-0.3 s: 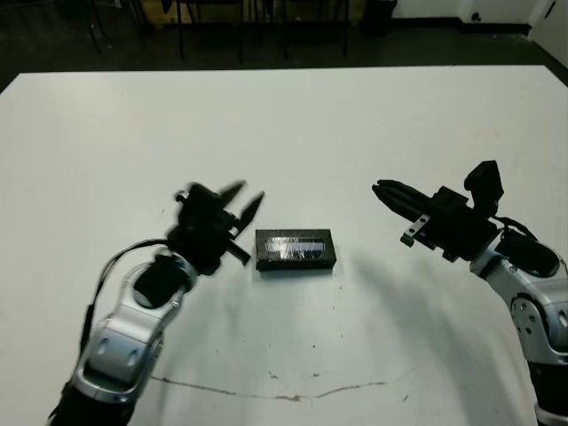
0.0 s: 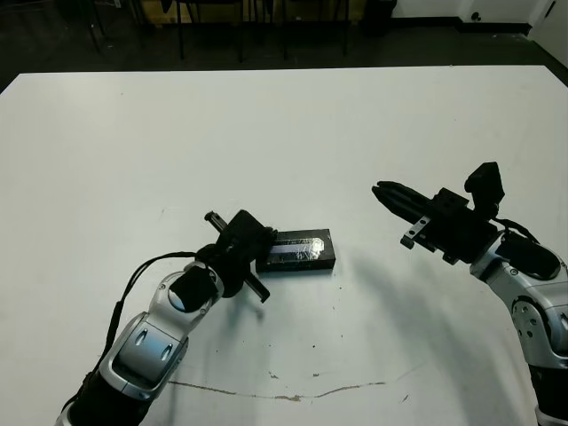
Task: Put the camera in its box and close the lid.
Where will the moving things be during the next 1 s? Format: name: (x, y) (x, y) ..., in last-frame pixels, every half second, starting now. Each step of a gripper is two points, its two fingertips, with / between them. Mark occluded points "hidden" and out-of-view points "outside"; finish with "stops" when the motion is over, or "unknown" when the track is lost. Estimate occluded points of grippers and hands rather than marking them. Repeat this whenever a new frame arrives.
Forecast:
left gripper: (264, 233)/(276, 237) (267, 234)/(276, 238) (230, 223)/(236, 225)
right gripper: (372, 188)/(377, 183) (371, 190)/(376, 185) (367, 199)/(372, 194)

